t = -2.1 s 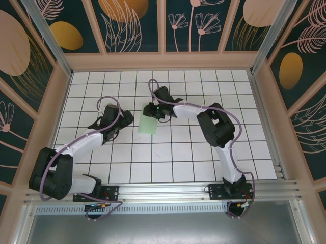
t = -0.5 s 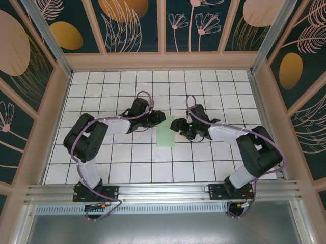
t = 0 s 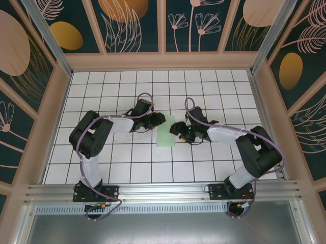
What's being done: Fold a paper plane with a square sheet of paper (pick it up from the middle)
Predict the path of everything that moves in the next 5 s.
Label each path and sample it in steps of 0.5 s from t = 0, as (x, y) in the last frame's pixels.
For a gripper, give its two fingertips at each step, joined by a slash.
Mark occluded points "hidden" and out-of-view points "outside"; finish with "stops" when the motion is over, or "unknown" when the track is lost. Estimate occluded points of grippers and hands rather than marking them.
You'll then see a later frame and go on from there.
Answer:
robot's right gripper: (171, 132)/(179, 137) (169, 139)/(177, 143) (165, 139)/(173, 143) (161, 139)/(168, 144) (162, 141)/(167, 145) (171, 141)/(171, 141) (175, 141)/(175, 141) (176, 139)/(177, 140) (174, 143)/(176, 145) (176, 139)/(176, 139) (172, 134)/(172, 134)

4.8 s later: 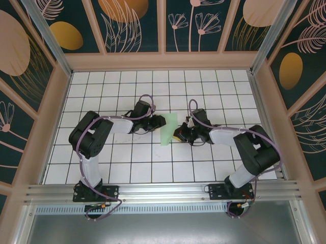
robot's left gripper: (161, 126)/(165, 123) (162, 118)/(167, 115) (161, 120)/(166, 118) (161, 120)/(166, 118) (162, 120)/(166, 118) (162, 120)/(166, 118) (162, 120)/(166, 118) (162, 120)/(166, 118) (156, 113)/(161, 111) (156, 121)/(160, 118) (163, 127)/(163, 127)
robot's right gripper: (173, 136)/(173, 136) (170, 133)/(170, 133) (169, 133)/(169, 133) (167, 131)/(167, 131) (166, 130)/(166, 130) (166, 130)/(166, 130) (166, 131)/(166, 131) (166, 130)/(166, 131) (162, 129)/(166, 131) (165, 130)/(166, 131) (166, 131)/(166, 131)

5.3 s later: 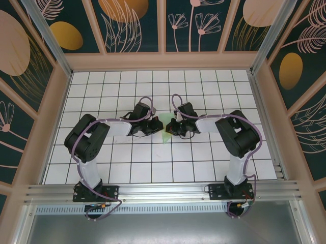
robot's left gripper: (163, 128)/(163, 128) (163, 130)/(163, 130) (163, 131)/(163, 130) (162, 130)/(163, 130) (162, 130)/(163, 130) (162, 130)/(163, 130) (162, 130)/(163, 130) (162, 130)/(163, 130) (162, 129)/(162, 129) (162, 134)/(162, 134) (163, 139)/(163, 139)
robot's right gripper: (166, 131)/(166, 131) (166, 131)/(166, 131) (167, 134)/(167, 134) (164, 139)/(164, 139) (164, 141)/(165, 141) (163, 143)/(163, 143) (164, 139)/(164, 139) (169, 136)/(169, 136) stops

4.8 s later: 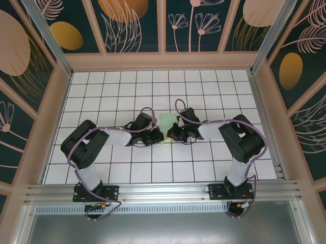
robot's left gripper: (163, 139)/(164, 139) (163, 139)/(163, 139) (163, 139)/(163, 139) (163, 139)/(163, 139) (163, 139)/(163, 139) (163, 136)/(163, 136) (162, 130)/(162, 130) stops
robot's right gripper: (167, 136)/(167, 136) (167, 134)/(167, 134) (173, 124)/(173, 124) (168, 128)/(168, 128) (171, 127)/(171, 127) (176, 119)/(176, 119) (166, 133)/(166, 133) (163, 139)/(163, 140) (160, 142)/(160, 142) (164, 135)/(164, 135) (175, 125)/(179, 127)

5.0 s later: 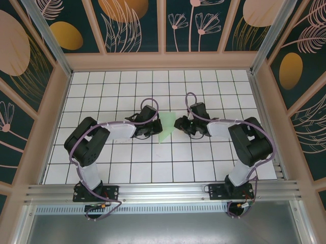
robot's left gripper: (160, 129)/(160, 129) (159, 130)/(159, 130) (159, 130)/(159, 130) (158, 130)/(160, 129) (154, 117)/(162, 115) (148, 126)/(157, 127) (154, 122)/(161, 127) (158, 126)/(164, 131) (160, 130)/(164, 133) (162, 130)/(164, 131) (163, 131)/(164, 131)
robot's right gripper: (175, 125)/(179, 127) (174, 124)/(178, 127) (172, 126)/(175, 128) (170, 128)/(171, 129) (172, 118)/(172, 119) (169, 122)/(169, 122) (171, 125)/(171, 126) (171, 125)/(171, 125) (170, 126)/(170, 126) (168, 124)/(171, 128) (173, 119)/(178, 124)

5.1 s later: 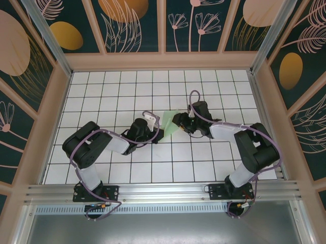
robot's left gripper: (163, 131)/(164, 131) (162, 131)/(163, 131) (162, 131)/(162, 131) (161, 131)/(163, 131) (163, 130)/(166, 129) (158, 126)/(162, 125) (161, 126)/(164, 125) (162, 128)/(164, 128) stops
robot's right gripper: (173, 120)/(178, 124) (170, 124)/(175, 127) (167, 121)/(171, 124) (166, 122)/(171, 125) (165, 122)/(171, 124) (165, 121)/(171, 124) (165, 120)/(172, 124) (165, 120)/(172, 125) (165, 120)/(172, 125) (166, 122)/(172, 125) (167, 122)/(172, 125)

